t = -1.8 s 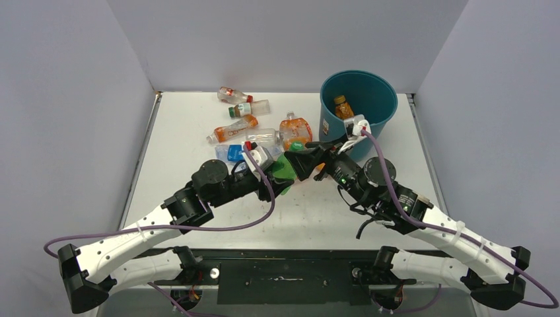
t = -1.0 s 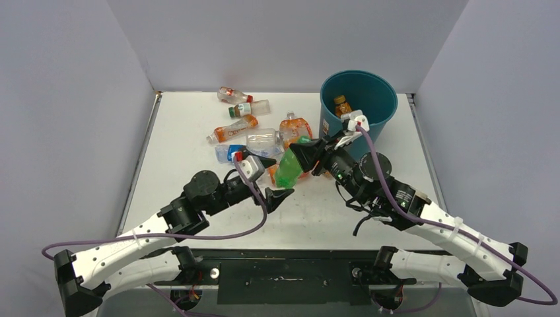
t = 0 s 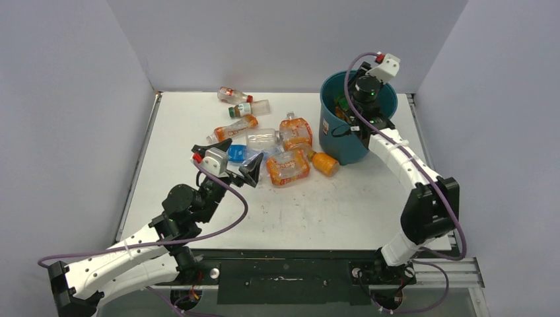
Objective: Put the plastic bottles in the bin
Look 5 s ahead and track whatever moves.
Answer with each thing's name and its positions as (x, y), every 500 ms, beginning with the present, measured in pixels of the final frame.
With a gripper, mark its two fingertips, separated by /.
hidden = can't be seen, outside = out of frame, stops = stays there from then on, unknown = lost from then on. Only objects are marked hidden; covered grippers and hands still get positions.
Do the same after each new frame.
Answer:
large orange-label bottle with white cap: (289, 167) (289, 167) (289, 167) (289, 167) (289, 167) (289, 167) (289, 167) (288, 167) (286, 168) (284, 159) (281, 178)
robot's left gripper: (232, 138)/(262, 152) (234, 139)/(264, 153) (236, 139)/(265, 153) (235, 141)/(266, 152) (242, 164)/(262, 158) (249, 179)/(263, 165) (253, 180)/(261, 166) (256, 180)/(260, 172) (254, 180)/(256, 175) (249, 164)/(252, 161) (249, 152)/(254, 154)
robot's right gripper: (360, 72)/(369, 77) (351, 72)/(373, 82) (331, 63)/(355, 71) (294, 160)/(313, 152) (314, 184)/(333, 183) (314, 186)/(332, 188) (314, 187)/(332, 188) (315, 189)/(334, 190) (315, 188)/(334, 189) (305, 176)/(326, 172) (298, 155)/(322, 140)

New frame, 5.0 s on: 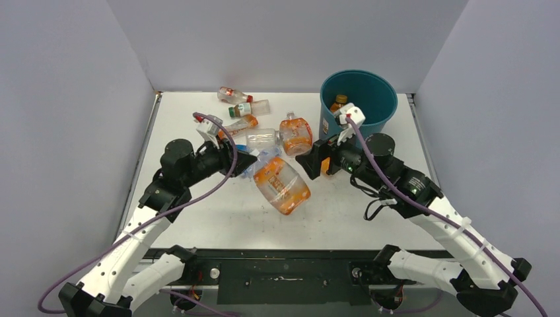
large orange-label bottle with white cap: (282, 186) (276, 220) (279, 239) (279, 238) (278, 239) (272, 245) (271, 246) (271, 244) (269, 225) (266, 182) (264, 159)
robot's left gripper: (251, 154)/(255, 156) (262, 174)/(262, 175) (242, 165)/(260, 170) (263, 179)/(282, 192) (244, 199)/(266, 202) (257, 215)/(279, 217) (256, 224)/(280, 229) (261, 225)/(284, 231) (266, 213)/(278, 215) (255, 165)/(258, 162) (250, 154)/(250, 151)
robot's right gripper: (298, 156)/(321, 141) (290, 183)/(303, 170) (298, 188)/(316, 183) (316, 186)/(335, 188) (302, 206)/(320, 206) (290, 212)/(308, 211) (298, 203)/(317, 205) (302, 203)/(321, 205) (304, 195)/(324, 193) (293, 192)/(305, 187) (283, 188)/(292, 182)

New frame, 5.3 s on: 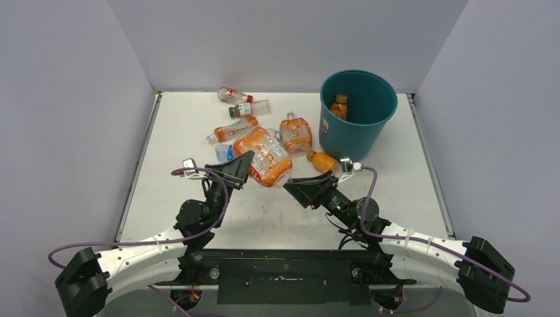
large orange-label bottle with white cap: (264, 158) (263, 158) (299, 139) (295, 159) (278, 162) (276, 170) (280, 180) (283, 190) (283, 196) (283, 196) (302, 154)
robot's left gripper: (252, 154)/(252, 151) (249, 156)/(248, 150) (218, 138)/(243, 148) (273, 171)/(281, 202) (280, 162)/(288, 185) (277, 159)/(283, 170) (279, 168)/(290, 186) (287, 180)/(290, 193) (288, 187)/(290, 199) (286, 186)/(289, 199) (249, 153)/(267, 176)
robot's right gripper: (285, 183)/(288, 179) (286, 183)/(288, 181) (317, 166)/(323, 164) (311, 178)/(319, 175) (298, 181)/(306, 178) (294, 180)/(301, 178) (315, 167)/(333, 151) (290, 171)/(306, 148) (273, 160)/(287, 146) (272, 163)/(279, 157) (297, 129)/(306, 124)

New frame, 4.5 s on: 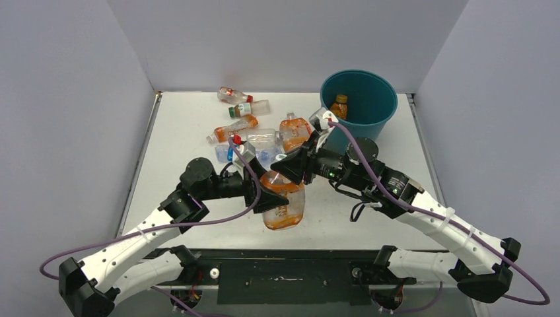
large orange-label bottle with white cap: (283, 196) (303, 150) (356, 107) (371, 93) (360, 103) (348, 110) (342, 111) stops
robot's left gripper: (286, 186)/(289, 199) (237, 147)/(259, 166) (201, 145)/(231, 150) (202, 148)/(231, 153) (204, 148)/(234, 155) (206, 149)/(236, 155) (215, 153)/(244, 159) (230, 164)/(254, 170) (237, 161)/(260, 168) (247, 162)/(266, 168) (252, 168)/(274, 175)
robot's right gripper: (274, 163)/(278, 158) (307, 116)/(317, 112) (395, 69)/(405, 75) (397, 66)/(406, 72) (375, 75)/(396, 83) (345, 64)/(374, 70) (297, 153)/(317, 144) (303, 196)/(322, 190) (304, 195)/(323, 188) (310, 194)/(329, 188) (310, 193)/(330, 188)

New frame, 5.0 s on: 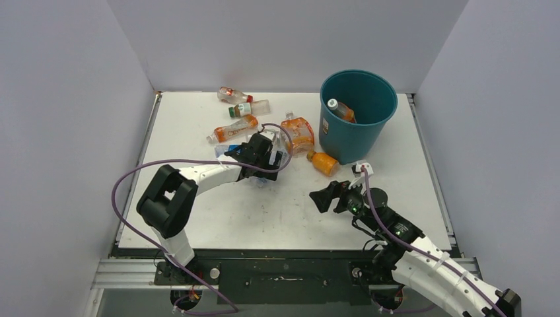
crushed clear bluish bottle: (265, 169) (266, 169) (275, 171) (269, 169) (264, 165) (258, 161) (259, 160) (263, 160) (284, 152) (287, 165) (283, 180)
robot's left gripper: (251, 168)/(274, 174) (257, 159)/(278, 165) (272, 170)/(279, 172) (262, 168)/(269, 168) (265, 164)/(266, 163) (258, 161)/(258, 161) (258, 162)/(259, 162) (259, 164)/(262, 166) (233, 143)/(257, 165) (273, 172)/(278, 199) (277, 165)/(279, 184)
robot's right gripper: (311, 193)/(331, 188) (314, 194)/(334, 189) (314, 194)/(334, 190) (301, 194)/(317, 187) (267, 205)/(284, 196) (252, 197)/(272, 184) (255, 190)/(274, 179) (258, 189)/(265, 185) (295, 178)/(303, 174) (296, 203)/(303, 197) (296, 211)/(303, 205)

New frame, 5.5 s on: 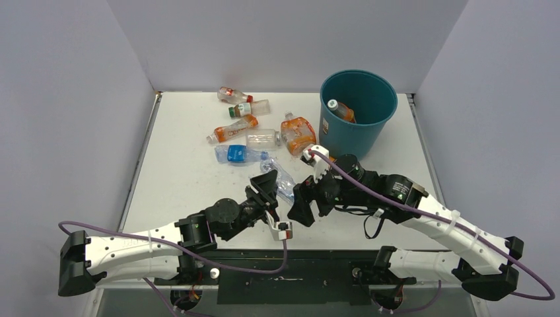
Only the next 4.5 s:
crushed clear bluish bottle: (280, 180) (287, 180) (286, 176) (286, 174) (285, 173) (284, 173) (306, 155) (364, 102) (376, 103) (370, 111)
robot's left gripper: (277, 173)/(278, 181) (283, 173)/(287, 185) (290, 177)/(294, 187) (289, 177)/(293, 187) (287, 176)/(291, 186) (285, 176)/(290, 186) (276, 166)/(291, 194) (247, 150)/(271, 173) stops
robot's right gripper: (288, 215)/(306, 197) (310, 160)/(331, 142) (279, 153)/(305, 136) (285, 146)/(304, 137) (283, 149)/(299, 141) (280, 152)/(299, 143) (288, 151)/(297, 147) (378, 60)/(391, 65) (393, 80)/(401, 85) (374, 78)/(399, 92)

